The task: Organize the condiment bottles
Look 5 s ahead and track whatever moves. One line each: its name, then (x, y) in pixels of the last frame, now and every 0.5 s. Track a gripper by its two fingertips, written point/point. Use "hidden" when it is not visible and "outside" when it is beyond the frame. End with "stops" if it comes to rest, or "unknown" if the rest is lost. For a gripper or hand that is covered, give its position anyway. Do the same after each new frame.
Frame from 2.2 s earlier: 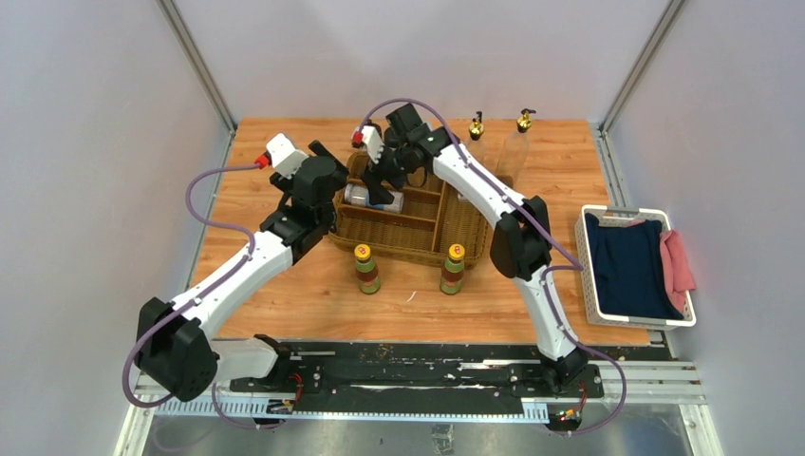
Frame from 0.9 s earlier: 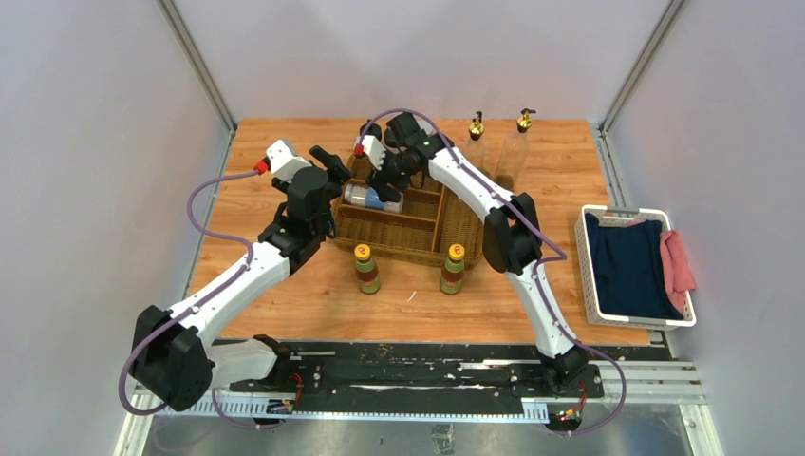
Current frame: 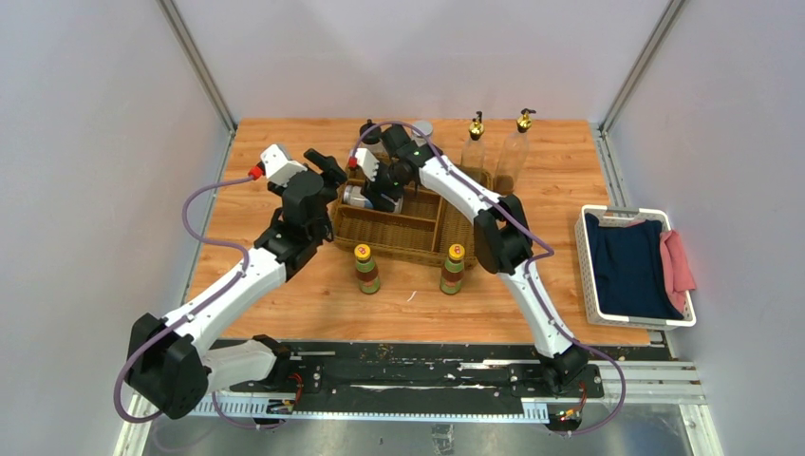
spice jar with blue label and silver lid: (374, 199) (374, 199) (374, 200) (375, 198) (375, 184) (378, 173) (385, 168) (393, 164) (397, 162) (395, 161) (391, 162)
robot's left gripper: (308, 175)/(331, 157) (307, 178)/(330, 161) (305, 181)/(327, 163) (307, 184)/(328, 165) (312, 177)/(331, 156) (336, 151)/(343, 132) (361, 129)/(353, 118) (353, 123)/(363, 124) (357, 133)/(371, 136) (365, 134)/(375, 139) (375, 140)/(382, 145)
robot's right gripper: (375, 212)/(380, 194) (378, 203)/(378, 201) (378, 207)/(379, 203) (379, 201)/(381, 197) (380, 188)/(382, 184) (383, 175)/(386, 170) (391, 177)/(394, 172) (399, 169)/(402, 164) stops

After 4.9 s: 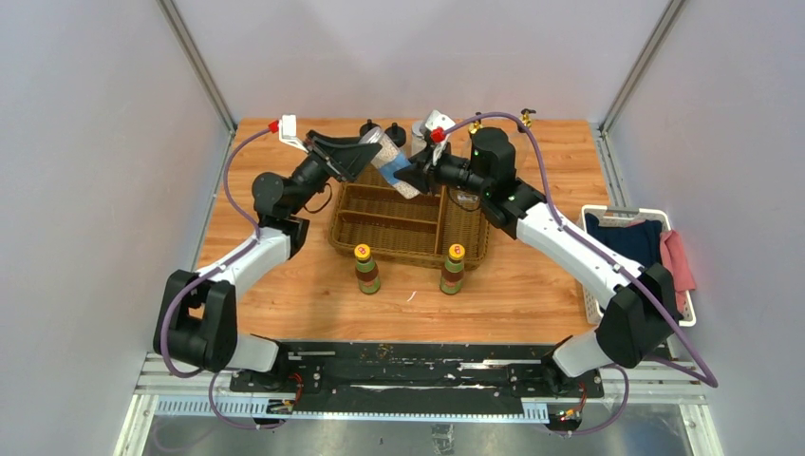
spice jar with blue label and silver lid: (391, 163) (389, 160) (389, 159) (389, 158) (388, 157) (387, 156) (384, 156) (378, 159) (373, 165) (369, 154) (371, 151)
robot's right gripper: (395, 171)/(398, 166) (393, 169)/(396, 163) (393, 167)/(396, 162) (392, 168)/(395, 163) (390, 170)/(399, 155) (387, 179)/(401, 156) (388, 177)/(404, 153) (399, 167)/(420, 145) (441, 162)/(469, 151) (456, 177)/(483, 171) (474, 199)/(500, 197)

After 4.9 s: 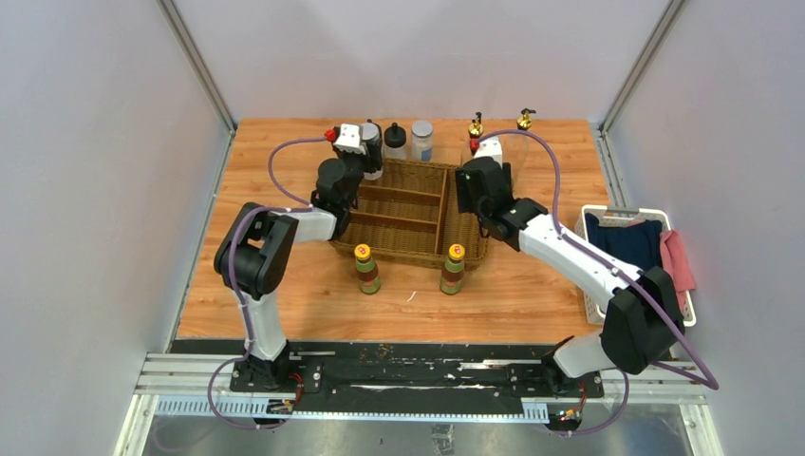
spice jar with blue label and silver lid: (371, 151) (369, 151) (368, 154) (367, 157) (365, 162) (364, 167) hidden hidden hidden hidden hidden
robot's left gripper: (362, 135)/(381, 138) (361, 132)/(381, 135) (360, 136)/(379, 138) (358, 141)/(377, 143) (356, 147)/(375, 149) (356, 157)/(375, 158) (354, 163)/(374, 164) (356, 168)/(376, 168) (354, 173)/(376, 173) (346, 175)/(376, 175) (344, 166)/(379, 166)
robot's right gripper: (468, 194)/(495, 191) (480, 202)/(506, 202) (488, 209)/(513, 211) (488, 219)/(508, 221) (484, 226)/(491, 227) (485, 226)/(490, 227) (486, 225)/(490, 226) stops

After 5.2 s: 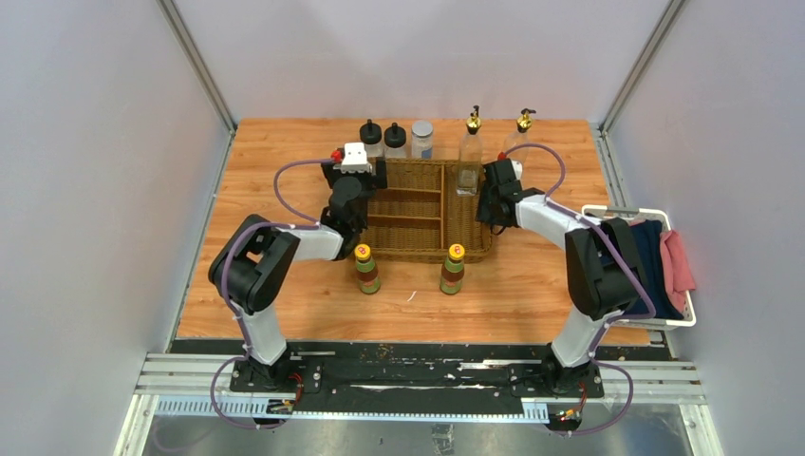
robot's left gripper: (343, 160)/(378, 159) (338, 144)/(375, 142) (338, 159)/(374, 158) (345, 164)/(378, 163) (347, 155)/(378, 154) (354, 147)/(374, 146) (340, 143)/(376, 141) (325, 136)/(362, 130) (301, 125)/(339, 113) (292, 125)/(330, 110) (288, 123)/(326, 108)
robot's right gripper: (483, 217)/(496, 220) (488, 204)/(502, 207) (490, 199)/(506, 202) (490, 199)/(506, 202) (490, 199)/(506, 202) (490, 198)/(505, 201) (489, 199)/(504, 202) (469, 187)/(479, 186) (398, 185)/(398, 185) (351, 200)/(351, 200) (345, 204)/(345, 204)

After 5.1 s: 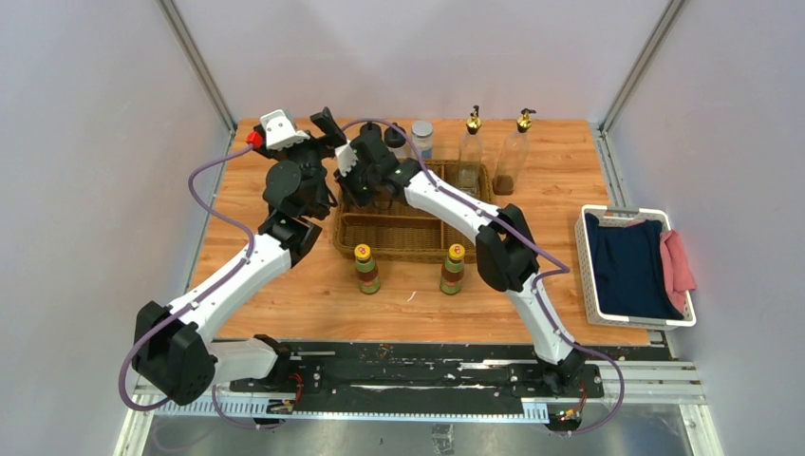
robot's left gripper: (288, 122)/(326, 107) (289, 121)/(327, 105) (288, 118)/(326, 103) (288, 118)/(326, 103) (292, 118)/(329, 103) (292, 118)/(330, 103) (289, 109)/(330, 95) (300, 81)/(339, 74) (330, 81)/(362, 76) (343, 109)/(371, 108) (357, 119)/(382, 122)
robot's right gripper: (344, 202)/(344, 202) (350, 193)/(350, 193) (355, 184)/(355, 184) (355, 180)/(355, 180) (361, 180)/(361, 180) (366, 183)/(368, 182) (365, 144)/(383, 126) (394, 139)/(415, 123) (416, 121)/(442, 107) (418, 128)/(443, 114) (418, 130)/(443, 116)

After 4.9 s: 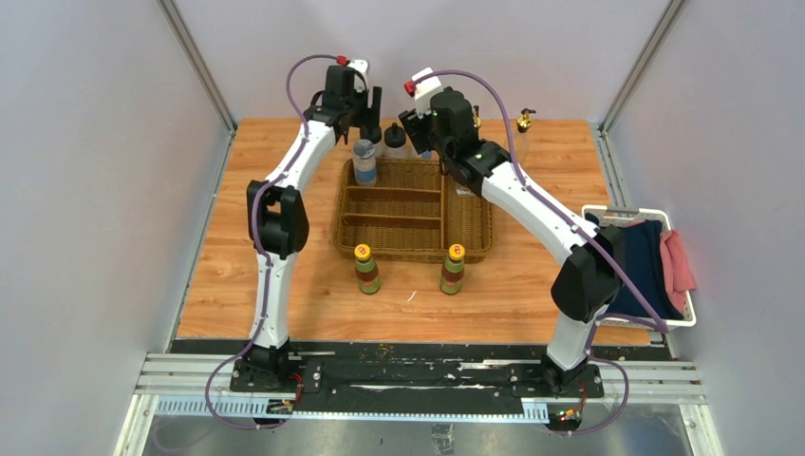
small clear bottle with black cap: (371, 140) (371, 140) (371, 140) (371, 140) (371, 140) (371, 140) (369, 139) (366, 138) (361, 132) (357, 125) (354, 125)
robot's left gripper: (352, 115)/(379, 119) (359, 120)/(383, 124) (358, 130)/(383, 135) (359, 130)/(383, 135) (361, 130)/(380, 134) (362, 129)/(379, 132) (360, 128)/(378, 130) (358, 129)/(376, 131) (354, 122)/(372, 122) (343, 107)/(363, 107) (336, 105)/(356, 104)

